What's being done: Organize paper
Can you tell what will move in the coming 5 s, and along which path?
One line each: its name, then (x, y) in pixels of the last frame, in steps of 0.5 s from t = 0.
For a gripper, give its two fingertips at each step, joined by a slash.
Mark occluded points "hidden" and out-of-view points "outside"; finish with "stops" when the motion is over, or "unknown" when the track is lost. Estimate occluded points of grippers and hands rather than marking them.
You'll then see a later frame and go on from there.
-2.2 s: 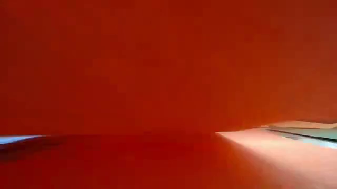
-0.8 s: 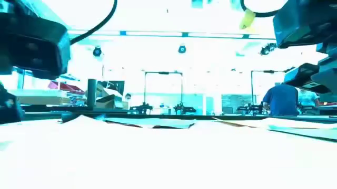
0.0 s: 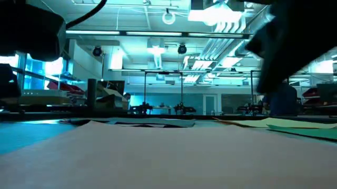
left gripper: (9, 109)/(19, 106) outside outside outside outside (32, 119)/(39, 119) (84, 134)/(89, 133) (86, 133)/(92, 132) (55, 134)/(64, 132) (59, 142)/(69, 140) (65, 119)/(73, 118)
right gripper: (259, 92)/(264, 93) (232, 107)/(238, 111) (226, 124)/(233, 129) (223, 135)/(231, 140) (227, 120)/(234, 125) (243, 108)/(249, 111) (271, 132)/(278, 134) (272, 130)/(279, 132) (303, 140)/(314, 144) (299, 141)/(311, 145) outside

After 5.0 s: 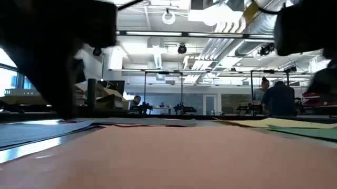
left gripper: (65, 119)/(73, 118) (2, 148)/(16, 144) (17, 144)/(29, 141) (52, 115)/(60, 114) (95, 102)/(101, 100) (104, 90)/(108, 88) (104, 97)/(109, 96) (102, 109)/(107, 108) (99, 99)/(103, 97) (105, 90)/(111, 88) (96, 104)/(101, 102)
right gripper: outside outside outside (322, 118)/(333, 121) (214, 130)/(219, 134) (213, 113)/(218, 116) (193, 108)/(197, 111) (168, 107)/(171, 110) (178, 87)/(180, 90) (187, 79)/(190, 81) (177, 94)/(179, 97)

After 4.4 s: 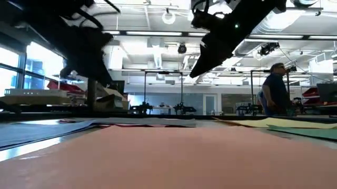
grey paper sheet: (145, 121) (145, 121) (145, 121) (145, 121) (150, 121) (156, 121) (162, 121) (165, 121) stops
grey paper sheet: (146, 122) (146, 122) (146, 122) (146, 122) (150, 122) (156, 122) (162, 122) (165, 122) stops
stack of red paper: (140, 125) (140, 125) (140, 125) (140, 125) (145, 125) (154, 125) (159, 125) (163, 124) (166, 124) stops
left gripper: (107, 88)/(113, 86) (98, 101)/(103, 99) (84, 110)/(89, 109) (68, 116)/(73, 115) (76, 119)/(82, 119) (94, 118)/(100, 117) (92, 120)/(98, 119) (92, 120)/(98, 119) (102, 118)/(108, 117) (118, 115)/(124, 114) (131, 121)/(137, 120)
right gripper: (190, 76)/(192, 78) (179, 91)/(181, 93) (172, 100)/(175, 103) (173, 104)/(176, 106) (179, 117)/(183, 119) (193, 123)/(197, 125) (176, 113)/(182, 116) (167, 108)/(173, 111) (179, 110)/(183, 113) (169, 114)/(172, 118) (165, 117)/(168, 123)

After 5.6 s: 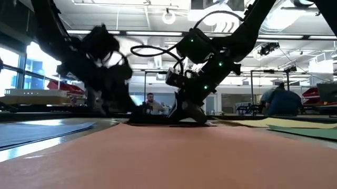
grey paper sheet: (166, 119) (161, 115) (164, 120) (164, 120) (164, 120) (164, 120) (164, 120) (164, 120) (164, 119) (162, 113) (160, 107)
left gripper: (132, 114)/(138, 111) (126, 71)/(133, 68) (108, 85)/(119, 79) (109, 118)/(125, 109) (118, 125)/(126, 120) (124, 124)/(128, 123) (140, 92)/(144, 89) (141, 111)/(145, 106) (141, 121)/(146, 116) (143, 101)/(147, 97) (145, 81)/(148, 78)
right gripper: (168, 117)/(171, 120) (165, 97)/(169, 100) (162, 83)/(165, 86) (165, 89)/(168, 92) (165, 89)/(168, 92) (165, 89)/(168, 91) (165, 89)/(168, 92) (163, 102)/(166, 105) (160, 110)/(164, 114) (159, 104)/(165, 108) (157, 97)/(165, 103)

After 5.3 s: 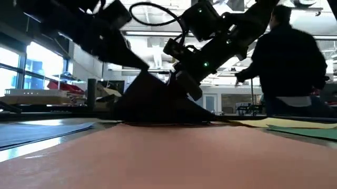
grey paper sheet: (158, 103) (154, 97) (153, 91) (130, 89) (98, 87) (56, 104) (49, 114) (48, 116) (55, 117) (55, 116) (53, 114)
left gripper: (146, 70)/(149, 67) (127, 74)/(134, 69) (120, 87)/(130, 81) (100, 83)/(108, 78) (73, 73)/(80, 70) (50, 99)/(56, 97) (44, 116)/(51, 115) (44, 120)/(51, 119) (54, 121)/(62, 120) (53, 121)/(59, 120) (46, 121)/(53, 120)
right gripper: (156, 93)/(165, 100) (155, 90)/(161, 94) (157, 79)/(161, 83) (167, 75)/(170, 78) (178, 74)/(182, 77) (182, 73)/(185, 76) (182, 73)/(184, 75) stops

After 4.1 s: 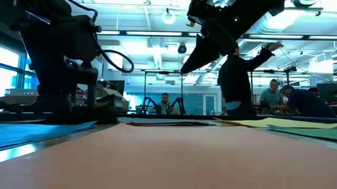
grey paper sheet: (164, 121) (164, 121) (164, 121) (164, 121) (164, 121) (164, 121) (164, 121) (163, 119) (160, 113) (157, 108) (153, 104)
left gripper: (58, 122)/(65, 121) (51, 121)/(57, 120) (46, 121)/(53, 120) (47, 121)/(53, 120) (48, 123)/(54, 119) (75, 116)/(80, 110) (104, 105)/(109, 99) (113, 102)/(119, 96) (122, 107)/(136, 98) (131, 111)/(147, 101) (127, 100)/(135, 97)
right gripper: (181, 71)/(184, 74) (181, 71)/(184, 74) (181, 71)/(184, 74) (181, 71)/(184, 74) (181, 71)/(184, 74) (181, 90)/(184, 95) (182, 118)/(187, 122) (185, 117)/(189, 119) (181, 103)/(185, 105) (178, 94)/(182, 96) (183, 90)/(187, 92)

